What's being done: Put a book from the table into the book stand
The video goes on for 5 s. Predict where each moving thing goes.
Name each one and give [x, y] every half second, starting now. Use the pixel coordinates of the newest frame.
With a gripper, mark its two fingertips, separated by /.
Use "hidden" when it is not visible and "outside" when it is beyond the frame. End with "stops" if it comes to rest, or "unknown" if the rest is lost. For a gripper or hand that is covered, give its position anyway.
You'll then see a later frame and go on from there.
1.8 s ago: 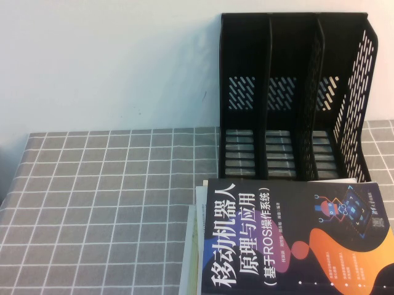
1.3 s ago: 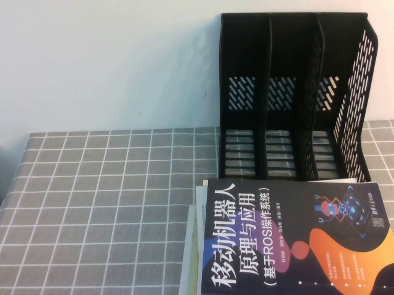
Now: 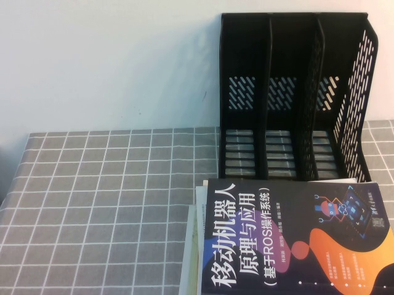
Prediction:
dark robotics book with orange and purple cover: [297, 237] [297, 237] [297, 237] [297, 237] [297, 237] [297, 237] [294, 236] [292, 235] [276, 234] [253, 235] [247, 236]
robot's left gripper: outside outside outside outside outside outside [116, 235]/[116, 235] [121, 218]/[121, 218] [121, 198]/[121, 198] [117, 190]/[126, 177] [148, 238]/[163, 217]
robot's right gripper: outside outside outside outside outside outside outside [393, 232]/[393, 232] [375, 238]/[375, 238] [350, 222]/[350, 222] [340, 230]/[340, 230]

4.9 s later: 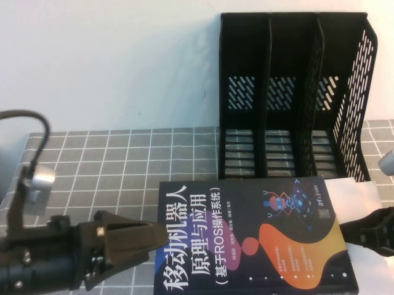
dark robotics book with orange and purple cover: [247, 236] [247, 236] [247, 236] [246, 236] [246, 236] [246, 232] [239, 188] [213, 88] [189, 32] [196, 70] [207, 89]
robot's left gripper: [148, 237]/[163, 219] [129, 233]/[136, 208] [152, 229]/[157, 205] [167, 237]/[175, 215] [169, 237]/[174, 223] [171, 232]/[172, 227] [166, 174]/[168, 170] [147, 48]/[149, 42] outside [162, 24]/[169, 21] [168, 33]/[175, 29]
robot's right gripper: [341, 230]/[341, 230] [339, 230]/[339, 230] [339, 230]/[340, 230] [339, 230]/[340, 230] [339, 229]/[339, 229] [339, 229]/[339, 229] [357, 212]/[357, 212] [376, 195]/[376, 195] [373, 197]/[373, 197] [368, 208]/[368, 208] [370, 207]/[370, 207]

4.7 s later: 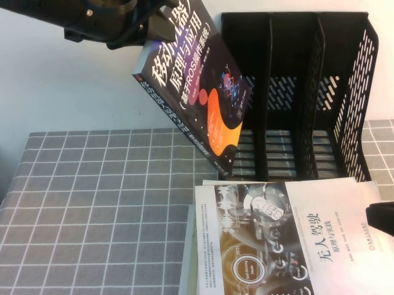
dark robotics book with orange and purple cover: [199, 85] [212, 92] [223, 100] [229, 109] [230, 112] stops
robot's left gripper: [155, 23]/[162, 20] [184, 39]/[191, 36] [196, 51]/[203, 49] [198, 38]/[221, 32] outside outside [35, 141]/[35, 141] [36, 145]/[36, 145] outside outside outside
robot's right gripper: [369, 208]/[369, 208] [369, 209]/[369, 209] [363, 218]/[363, 218] [361, 222]/[361, 222] [388, 259]/[388, 259] outside outside outside outside stops

